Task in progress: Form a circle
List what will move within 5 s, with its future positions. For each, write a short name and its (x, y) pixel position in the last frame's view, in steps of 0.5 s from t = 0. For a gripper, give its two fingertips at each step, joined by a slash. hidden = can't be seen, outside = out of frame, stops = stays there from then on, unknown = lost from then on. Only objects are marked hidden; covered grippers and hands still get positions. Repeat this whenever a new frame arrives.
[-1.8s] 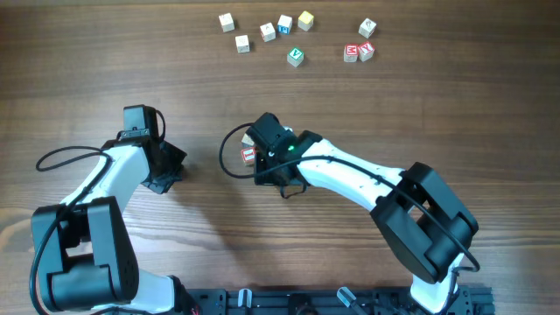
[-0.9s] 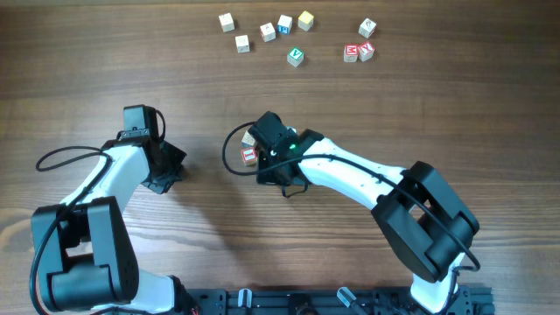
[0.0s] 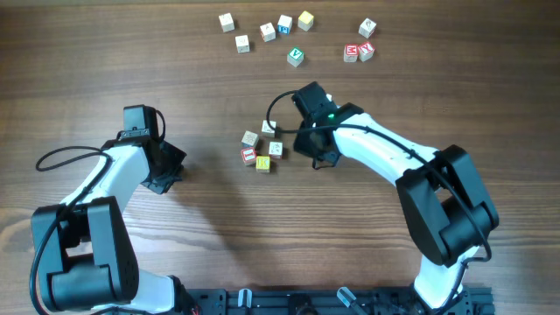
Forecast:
robot's right gripper: (311, 149)/(311, 149) (297, 126)/(297, 126) (279, 86)/(279, 86) (274, 105)/(274, 105) (274, 105)/(275, 105) (270, 113)/(270, 113) (269, 121)/(269, 121) (268, 121)/(269, 121) (295, 120)/(295, 120) (281, 131)/(281, 131) (276, 133)/(277, 133)

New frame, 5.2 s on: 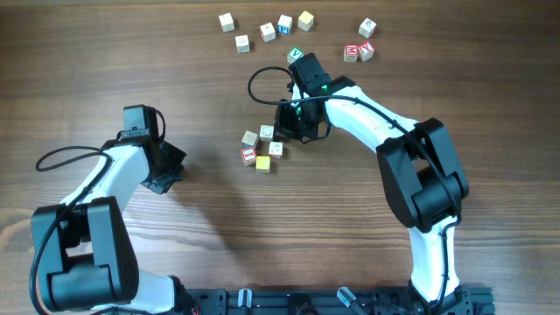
robot's left gripper: (175, 173)/(175, 173) (175, 173)/(175, 173) (175, 173)/(175, 173) (175, 173)/(175, 173) (175, 173)/(175, 173) (175, 173)/(175, 173) (175, 173)/(175, 173) (175, 173)/(175, 173) (175, 173)/(175, 173) (174, 175)/(174, 174) (134, 193)/(134, 193)
robot's right gripper: (276, 133)/(277, 133) (276, 136)/(276, 136) (274, 137)/(275, 137) (293, 142)/(293, 142) (288, 158)/(288, 158) (287, 166)/(287, 166) (284, 164)/(284, 164) (281, 160)/(282, 160) (287, 168)/(287, 168) (280, 167)/(281, 167) (251, 170)/(251, 170)

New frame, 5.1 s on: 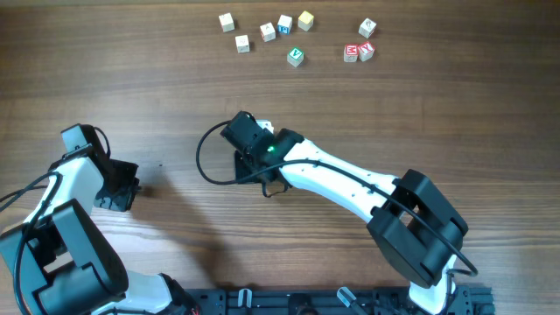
robot's right gripper: (251, 171)/(251, 171) (250, 172)/(251, 172) (254, 171)/(254, 171) (258, 179)/(258, 179) (269, 181)/(270, 181) (270, 175)/(270, 175) (269, 173)/(270, 173) (280, 180)/(280, 180) (337, 111)/(337, 111) (314, 121)/(314, 121) (309, 125)/(309, 125)

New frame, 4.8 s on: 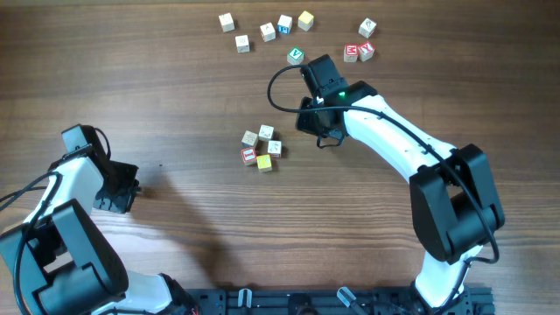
robot's right gripper: (310, 124)/(310, 125) (306, 126)/(306, 126) (302, 131)/(302, 131) (282, 129)/(283, 129) (262, 139)/(262, 139) (262, 142)/(262, 142) stops

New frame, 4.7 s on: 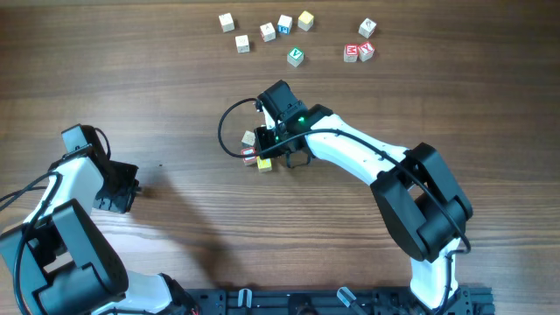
robot's right gripper: (263, 146)/(264, 146) (264, 146)/(264, 146) (265, 146)/(265, 146) (261, 144)/(262, 144) (263, 124)/(263, 124) (262, 140)/(262, 140) (264, 141)/(264, 141) (265, 141)/(265, 141) (266, 140)/(267, 140) (267, 142)/(267, 142) (267, 127)/(267, 127)

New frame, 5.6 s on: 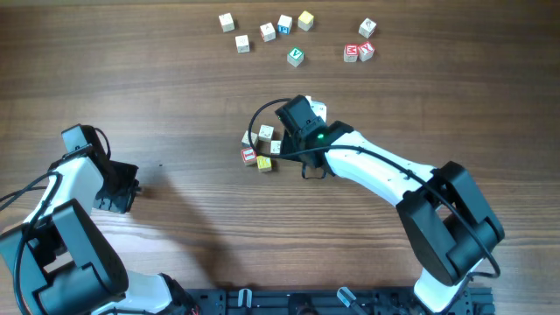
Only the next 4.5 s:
robot's left gripper: (134, 195)/(134, 195) (134, 195)/(134, 195) (134, 198)/(134, 197) (135, 199)/(135, 199) (135, 199)/(135, 199) (135, 199)/(135, 199) (135, 200)/(135, 200) (135, 201)/(135, 201) (135, 200)/(135, 200) (128, 179)/(128, 179)
robot's right gripper: (296, 146)/(297, 146) (293, 147)/(293, 147) (291, 148)/(291, 148) (287, 150)/(287, 150) (287, 153)/(287, 153) (286, 153)/(286, 153) (285, 151)/(285, 151) (291, 156)/(291, 156) (323, 141)/(323, 141) (346, 134)/(356, 135)

